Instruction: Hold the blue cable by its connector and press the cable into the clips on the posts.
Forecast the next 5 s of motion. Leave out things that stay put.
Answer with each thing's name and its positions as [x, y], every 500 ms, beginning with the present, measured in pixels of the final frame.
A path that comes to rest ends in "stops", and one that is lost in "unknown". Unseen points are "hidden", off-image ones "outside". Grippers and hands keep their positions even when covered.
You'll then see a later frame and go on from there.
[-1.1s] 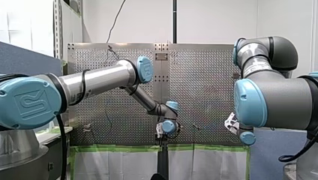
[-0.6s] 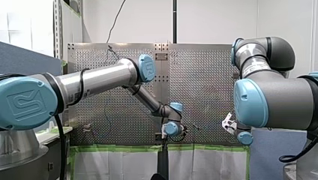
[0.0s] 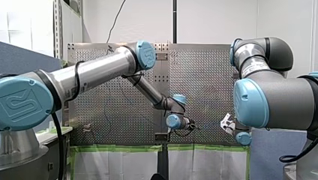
robot's left gripper: [193, 125] [193, 127] [196, 131] [195, 132] [195, 130] [195, 131] [194, 131] [191, 134] [186, 123] [181, 112] [178, 105]

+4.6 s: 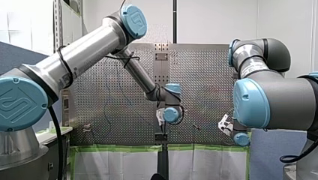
robot's left gripper: [181, 110] [177, 104] [174, 100] [169, 95] [164, 91] [158, 87] [153, 84] [151, 81] stops
robot's right gripper: [228, 126] [228, 126] [228, 126] [228, 125] [228, 119] [226, 113] [224, 104] [224, 101] stops

